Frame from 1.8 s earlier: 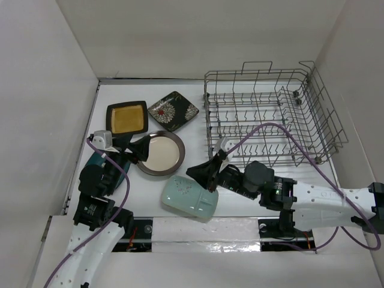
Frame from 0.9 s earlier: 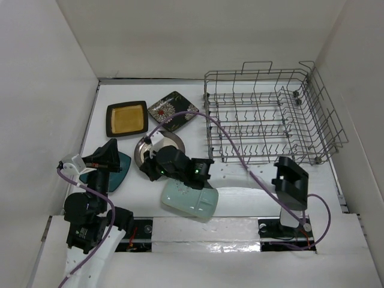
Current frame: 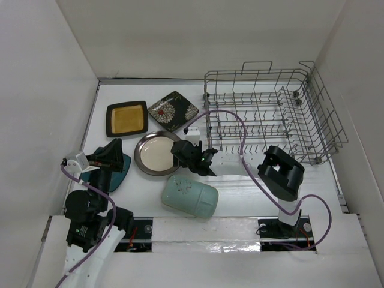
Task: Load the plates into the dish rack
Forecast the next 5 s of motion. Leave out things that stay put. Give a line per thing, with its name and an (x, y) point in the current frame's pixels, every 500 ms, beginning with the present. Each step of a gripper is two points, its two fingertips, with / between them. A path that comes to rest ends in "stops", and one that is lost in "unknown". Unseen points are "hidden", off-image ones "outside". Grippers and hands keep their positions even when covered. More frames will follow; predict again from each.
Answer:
round cream plate with metallic rim: (160, 153) (160, 153) (156, 153) (156, 154) (159, 158) (179, 146) (229, 114) (275, 87) (288, 88) (292, 77) (289, 75)
robot's right gripper: (176, 157)/(190, 157) (171, 160)/(184, 161) (173, 159)/(178, 160) (174, 156)/(176, 157) (177, 155)/(178, 155) (175, 144)/(176, 144) (237, 95)/(237, 95) (296, 85)/(297, 86) (308, 81)/(309, 82) (307, 59)/(309, 59) (301, 58)/(302, 58)

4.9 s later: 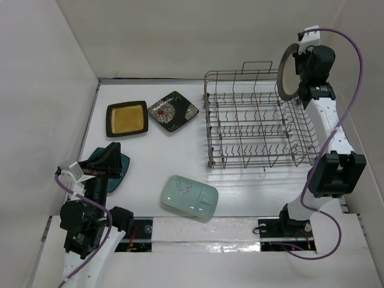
round cream plate with metallic rim: (291, 72) (284, 85) (279, 95) (278, 97) (278, 96) (278, 96) (278, 96) (278, 96) (278, 96) (278, 96) hidden
light green rectangular divided plate: (190, 197) (190, 197) (190, 197) (190, 197) (190, 197) (190, 197) (190, 197) (186, 198) (181, 201) (174, 200) (218, 147)
robot's left gripper: (114, 142)/(117, 142) (114, 142)/(118, 142) (115, 141)/(118, 142) (115, 141)/(118, 141) (116, 141)/(119, 141) (122, 137)/(123, 137) (122, 137)/(124, 137) (123, 137)/(125, 137) (123, 138)/(124, 137) (121, 139)/(123, 139) (119, 141)/(121, 141)
robot's right gripper: (304, 56)/(305, 55) (291, 73)/(292, 73) (288, 76)/(289, 76) (281, 78)/(288, 76) (272, 68)/(290, 69) (183, 119)/(183, 119) (190, 183)/(197, 174) (191, 190)/(198, 181) (188, 192)/(190, 189) (181, 189)/(181, 189) (205, 123)/(205, 123)

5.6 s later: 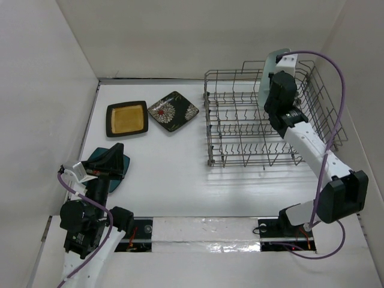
light green rectangular divided plate: (274, 80) (269, 79) (265, 85) (266, 87) (265, 94) (266, 99) stops
robot's left gripper: (119, 143)/(121, 143) (119, 142)/(121, 143) (119, 142)/(121, 143) (119, 142)/(121, 143) (119, 142)/(121, 143) (119, 142)/(121, 143) (119, 142)/(122, 142) (119, 140)/(121, 140) (113, 139)/(114, 139) stops
robot's right gripper: (287, 79)/(287, 79) (279, 74)/(279, 74) (276, 78)/(276, 78) (279, 81)/(279, 81) (273, 90)/(273, 90) (270, 94)/(270, 94) (259, 93)/(268, 87) (184, 100)/(184, 100) (137, 161)/(141, 158) (122, 161)/(130, 159) (119, 166)/(126, 164)

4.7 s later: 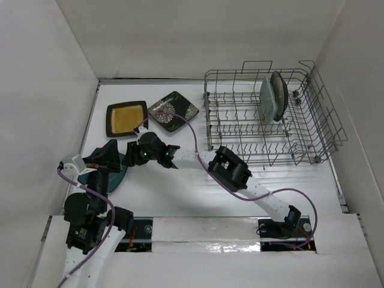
dark teal square plate: (104, 170) (103, 170) (106, 172) (112, 174) (114, 175) (117, 176) (116, 178) (115, 180) (124, 163) (135, 137) (204, 105)
robot's right gripper: (123, 164)/(130, 162) (119, 166)/(126, 164) (129, 166)/(129, 166) (137, 169)/(142, 169) (133, 170)/(138, 169) (138, 174)/(143, 173) (133, 177)/(137, 176) (135, 178)/(135, 178) (141, 174)/(141, 174) (157, 139)/(157, 139) (262, 91)/(262, 91)

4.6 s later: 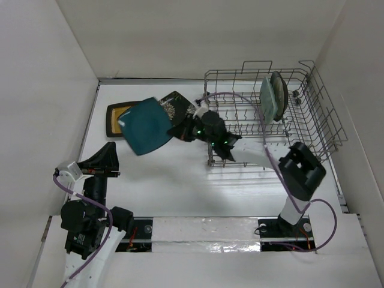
dark teal square plate: (146, 126) (213, 101) (266, 83) (264, 89) (261, 96) stops
robot's right gripper: (168, 131)/(168, 131) (269, 90)/(269, 90) (279, 88)/(279, 88) (276, 92)/(276, 92) (268, 98)/(268, 98) (266, 99)/(266, 99) (261, 95)/(272, 95) (239, 80)/(239, 80) (153, 113)/(153, 113) (144, 131)/(152, 131) (144, 128)/(149, 130)

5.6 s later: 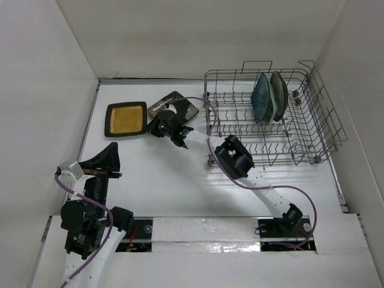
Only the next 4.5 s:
yellow square plate with black rim: (126, 119) (127, 140) (123, 153) (121, 151) (138, 125) (208, 78) (255, 73) (258, 83) (252, 96) (251, 99)
robot's right gripper: (144, 130)/(145, 131) (146, 155)/(149, 156) (138, 160)/(144, 161) (138, 160)/(138, 160) (142, 139)/(142, 139) (228, 83)/(228, 83) (273, 86)/(273, 86) (270, 88)/(271, 88) (261, 95)/(262, 95) (259, 97)/(260, 97)

